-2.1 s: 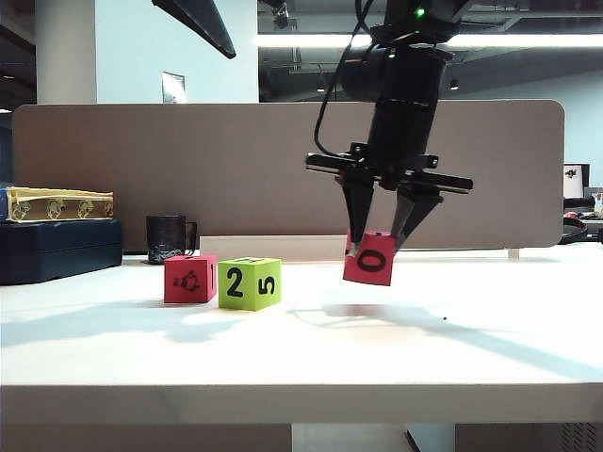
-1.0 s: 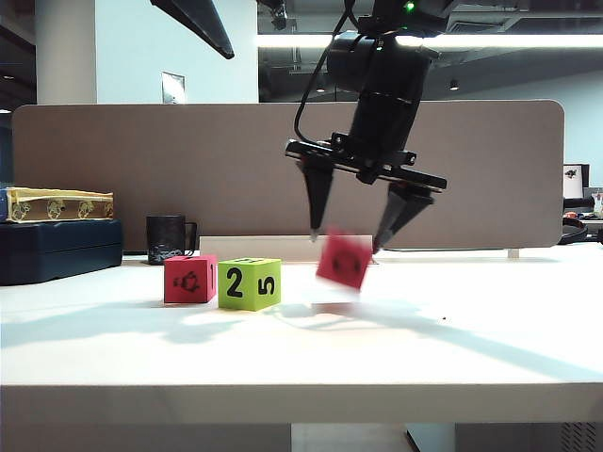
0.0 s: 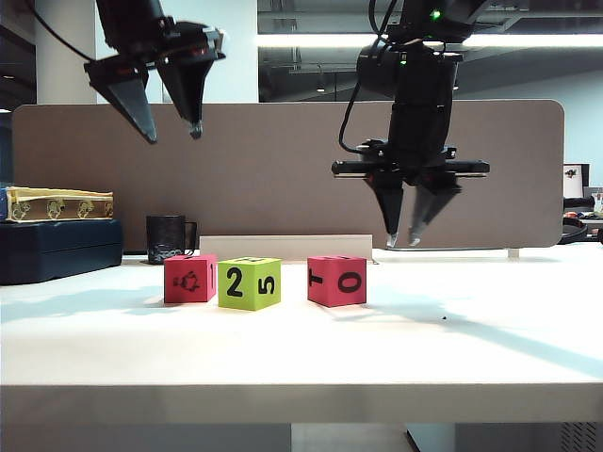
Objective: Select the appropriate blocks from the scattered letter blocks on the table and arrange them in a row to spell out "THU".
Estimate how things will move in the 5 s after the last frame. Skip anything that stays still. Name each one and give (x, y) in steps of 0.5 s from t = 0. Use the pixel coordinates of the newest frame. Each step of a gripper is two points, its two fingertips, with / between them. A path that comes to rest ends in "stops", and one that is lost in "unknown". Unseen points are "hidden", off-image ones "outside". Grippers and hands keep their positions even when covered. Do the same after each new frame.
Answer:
red block with letters O and T: (336, 281) (333, 281) (326, 281) (303, 281) (289, 282) stops
green block with numbers 2 and 5: (250, 283) (250, 283) (250, 283) (245, 283) (237, 283) stops
robot's left gripper: (159, 141)/(200, 137) (165, 145)/(206, 138) (167, 144)/(208, 137) (168, 144)/(208, 137) (134, 179)/(162, 178) (123, 223)/(155, 213) (202, 213)/(208, 210) (221, 215)/(222, 215) (210, 269)/(212, 269) (231, 266)/(233, 265) (245, 292)/(247, 292)
robot's right gripper: (395, 245)/(415, 244) (388, 276)/(389, 276) (359, 286)/(360, 286) (323, 285)/(325, 285) (345, 292)/(346, 292) (344, 290)/(345, 290) (345, 269)/(346, 269) (308, 257)/(309, 257) (353, 262)/(354, 262) stops

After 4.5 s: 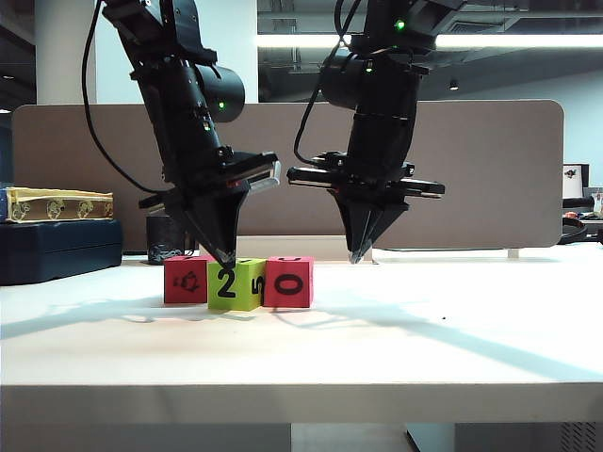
green block with numbers 2 and 5: (237, 283) (237, 283) (241, 281) (243, 281) (243, 281) (243, 281) (243, 281) (243, 281) (250, 281) stops
red block with fish drawing: (190, 279) (190, 279) (190, 279) (190, 279) (190, 279) (190, 279) (192, 279) (200, 280) (210, 280) stops
robot's left gripper: (231, 266)/(233, 266) (245, 292)/(247, 292) (254, 284)/(256, 284) (235, 256)/(236, 256) (162, 206)/(163, 206) (154, 257)/(155, 257) (168, 253)/(169, 253) (172, 271)/(174, 271) (187, 275)/(188, 275) (175, 277)/(176, 277) (157, 240)/(159, 240)
robot's right gripper: (357, 263)/(358, 263) (357, 263)/(358, 263) (370, 263)/(372, 263) (379, 249)/(380, 249) (319, 242)/(320, 242) (328, 256)/(329, 256) (334, 269)/(335, 270) (330, 267)/(331, 267) (328, 266)/(329, 266) (328, 274)/(329, 274) (348, 240)/(350, 240)

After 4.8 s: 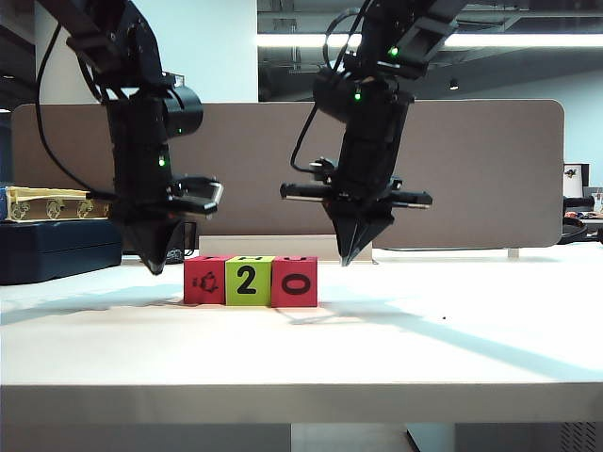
robot's left gripper: (158, 272)/(160, 272) (171, 237)/(172, 237) (167, 161)/(169, 160) (163, 33)/(164, 32) outside outside outside outside outside outside outside
robot's right gripper: (346, 266)/(347, 266) (352, 215)/(354, 215) (369, 160)/(370, 161) (383, 32)/(384, 33) outside outside outside stops

